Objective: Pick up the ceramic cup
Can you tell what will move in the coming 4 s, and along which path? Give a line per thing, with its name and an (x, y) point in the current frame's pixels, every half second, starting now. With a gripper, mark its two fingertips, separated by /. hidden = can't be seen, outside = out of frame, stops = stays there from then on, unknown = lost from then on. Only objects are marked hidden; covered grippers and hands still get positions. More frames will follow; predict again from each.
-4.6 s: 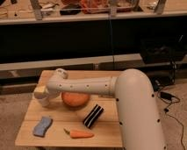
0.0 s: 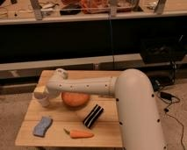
white ceramic cup: (42, 98) (42, 98) (41, 97) (42, 96) (46, 95) (50, 96) (51, 97) (49, 96) (48, 96)
robot's right gripper: (49, 99)/(48, 99) (49, 99)/(48, 99) (49, 99)/(48, 99) (49, 96)/(47, 95) (49, 94)/(47, 94) (51, 94)/(49, 94) (51, 94)/(50, 94) (50, 93)/(48, 93) (48, 92)/(47, 92)

